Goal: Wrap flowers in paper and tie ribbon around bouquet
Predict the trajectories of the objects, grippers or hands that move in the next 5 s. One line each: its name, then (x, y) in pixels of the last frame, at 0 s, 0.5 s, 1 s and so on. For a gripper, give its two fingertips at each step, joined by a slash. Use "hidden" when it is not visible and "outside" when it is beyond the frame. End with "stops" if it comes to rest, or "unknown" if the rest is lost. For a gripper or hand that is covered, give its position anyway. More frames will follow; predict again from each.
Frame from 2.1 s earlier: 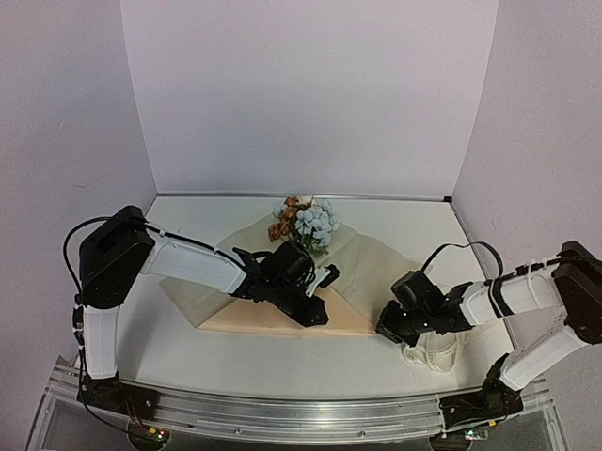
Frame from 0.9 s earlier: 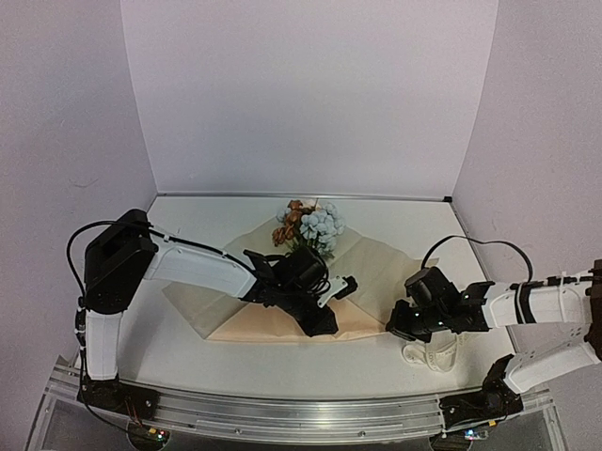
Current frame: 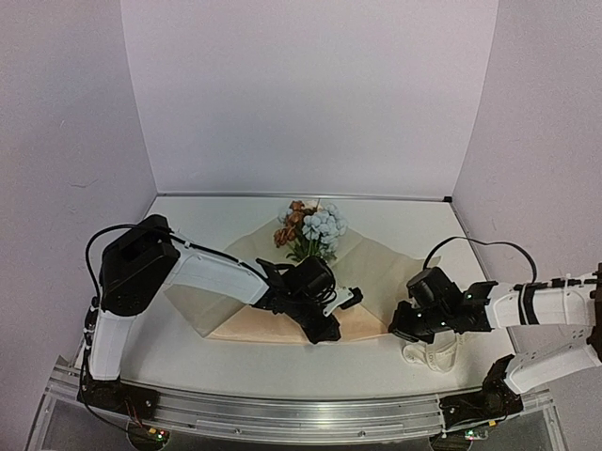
peach wrapping paper: (300, 286) (297, 284) (287, 285) (295, 291) (293, 293) (286, 292) (280, 295) stops
left gripper: (340, 336)/(337, 340) (341, 332)/(339, 336) (337, 330)/(334, 333) (297, 331)/(295, 335) (282, 333)/(279, 337) (279, 336)/(276, 340) (275, 334)/(272, 338) (269, 294)/(259, 299) (270, 262)/(258, 271) (281, 267)/(272, 276) (279, 268)/(276, 272)
right gripper: (388, 328)/(389, 332) (384, 324)/(386, 328) (371, 314)/(373, 318) (387, 319)/(389, 323) (372, 314)/(373, 318) (337, 303)/(339, 307) (302, 306)/(304, 309) (287, 310)/(289, 313) (285, 310)/(288, 314) (284, 308)/(287, 313) (284, 309)/(295, 316)

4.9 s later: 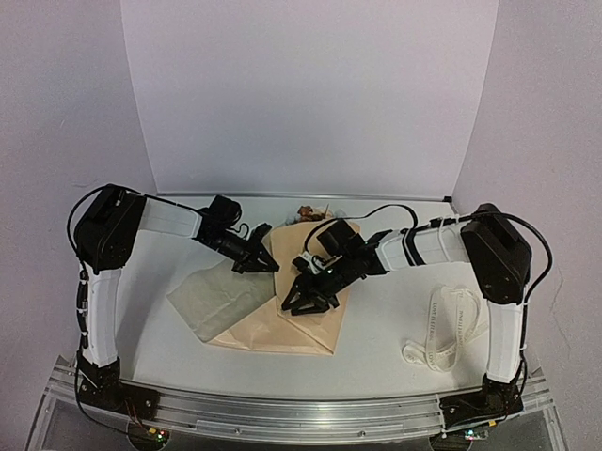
left gripper: (279, 268)/(277, 272) (273, 273)/(271, 276) (273, 274)/(270, 277) (271, 269)/(262, 273) (309, 284)/(304, 288) (305, 319)/(302, 323) stops
right gripper: (281, 307)/(292, 314) (304, 321)/(316, 328) (313, 329)/(325, 337) (315, 331)/(326, 338) (315, 331)/(326, 338) (315, 331)/(326, 338) (322, 315)/(330, 321) (327, 300)/(333, 306) (332, 282)/(337, 287) (342, 256)/(346, 261) (353, 237)/(357, 244)

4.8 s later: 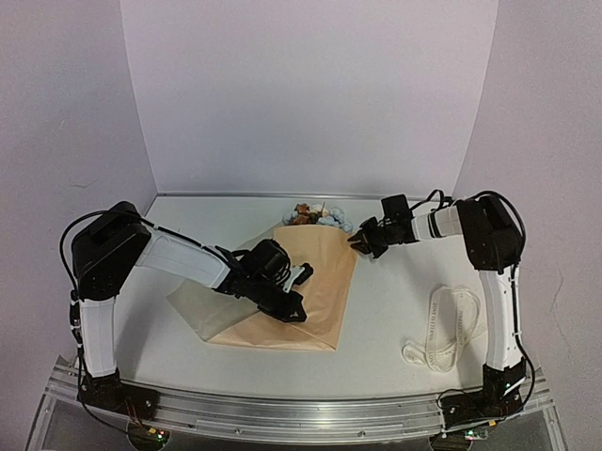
left gripper: (307, 318)/(304, 321) (309, 319)/(306, 322) (298, 315)/(293, 319) (262, 330)/(255, 334) (231, 343)/(222, 349) (219, 333)/(210, 338) (254, 326)/(248, 329) (251, 339)/(244, 342) (219, 335)/(213, 339) (199, 332)/(192, 338) (202, 331)/(195, 341)
right gripper: (347, 241)/(351, 246) (361, 231)/(366, 241) (337, 257)/(345, 266) (301, 312)/(310, 319) (294, 326)/(302, 331) (289, 325)/(296, 330) (282, 322)/(290, 326) (282, 325)/(290, 329) stops

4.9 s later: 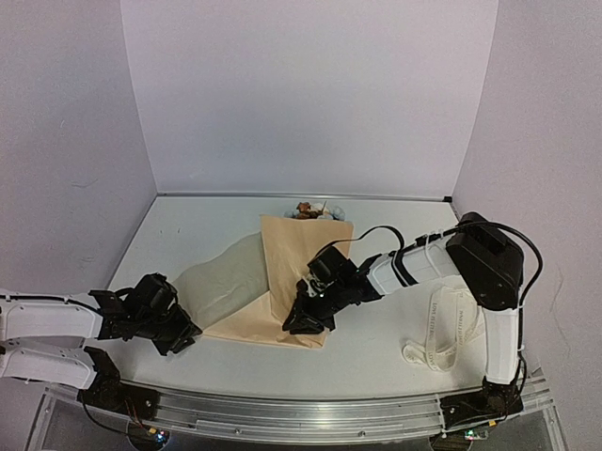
peach wrapping paper: (271, 285) (272, 285) (273, 285) (273, 283) (274, 278) (274, 277) (278, 274) (286, 273) (296, 272) (306, 274) (308, 274)
left gripper: (202, 332)/(195, 342) (204, 330)/(199, 337) (206, 328)/(203, 332) (206, 321)/(204, 324) (209, 314)/(207, 317) (211, 310)/(209, 314) (220, 304)/(218, 308) (238, 299)/(236, 303) (264, 297)/(262, 302) (304, 305)/(301, 309) (315, 311)/(313, 315)
right gripper: (282, 329)/(291, 333) (275, 325)/(283, 329) (268, 320)/(276, 326) (251, 334)/(258, 337) (250, 335)/(256, 338) (254, 327)/(257, 330) (257, 328)/(261, 331) (263, 314)/(272, 318) (288, 307)/(301, 312) (340, 306)/(359, 313) (334, 279)/(353, 287)

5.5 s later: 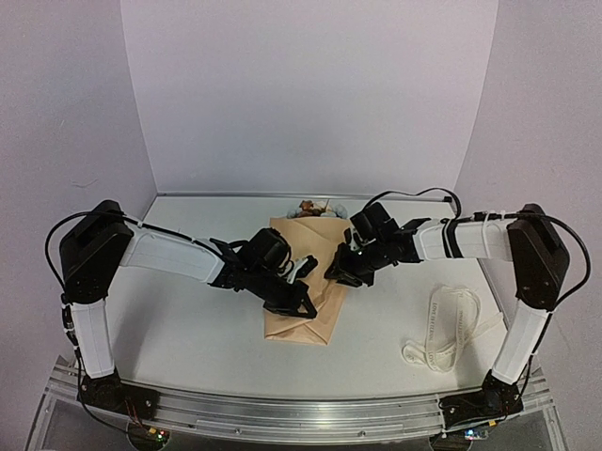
left gripper: (317, 313)/(314, 318) (307, 296)/(304, 300) (289, 309)/(287, 313) (285, 318)/(282, 321) (284, 324)/(281, 327) (283, 326)/(280, 330) (284, 322)/(281, 326) (284, 301)/(280, 306) (282, 270)/(277, 276) (281, 240)/(276, 247) (276, 222)/(271, 229)
right gripper: (325, 276)/(337, 282) (331, 278)/(334, 281) (333, 282)/(335, 285) (324, 292)/(327, 295) (314, 303)/(318, 306) (312, 317)/(317, 321) (315, 328)/(318, 331) (314, 329)/(317, 332) (313, 329)/(316, 333) (313, 330)/(316, 333) (314, 326)/(320, 330)

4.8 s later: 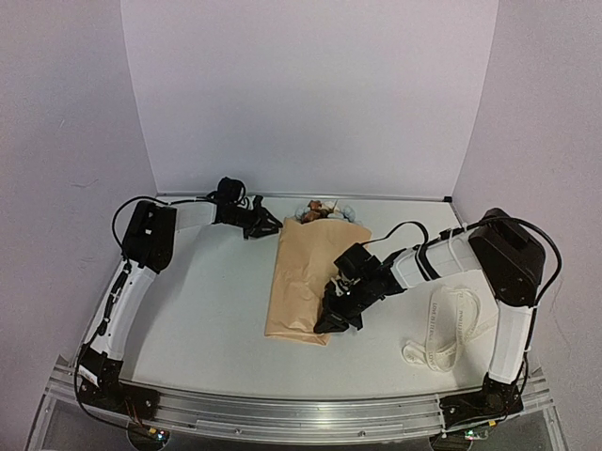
peach wrapping paper: (312, 276) (313, 274) (314, 273) (315, 267) (318, 257) stops
bunch of flowers: (320, 241) (320, 240) (320, 238) (320, 234) (321, 225) stops
cream printed ribbon: (446, 334) (446, 334) (446, 334) (446, 334) (446, 334) (446, 334) (446, 334) (446, 334) (443, 334) (435, 333) (404, 327)
left gripper: (283, 225)/(278, 232) (263, 218)/(258, 226) (268, 250)/(262, 257) (274, 279)/(270, 285) (278, 272)/(273, 278) (280, 269)/(274, 274) (275, 274)/(267, 280) (266, 281)/(258, 286) (272, 277)/(263, 283) (282, 278)/(269, 283) (296, 288)/(280, 298)
right gripper: (313, 330)/(316, 333) (316, 318)/(329, 325) (327, 312)/(340, 320) (333, 312)/(339, 317) (338, 295)/(349, 302) (356, 298)/(375, 308) (399, 333)/(421, 338) (431, 365)/(447, 366) (418, 348)/(424, 349) (383, 317)/(386, 320) (317, 286)/(319, 290)

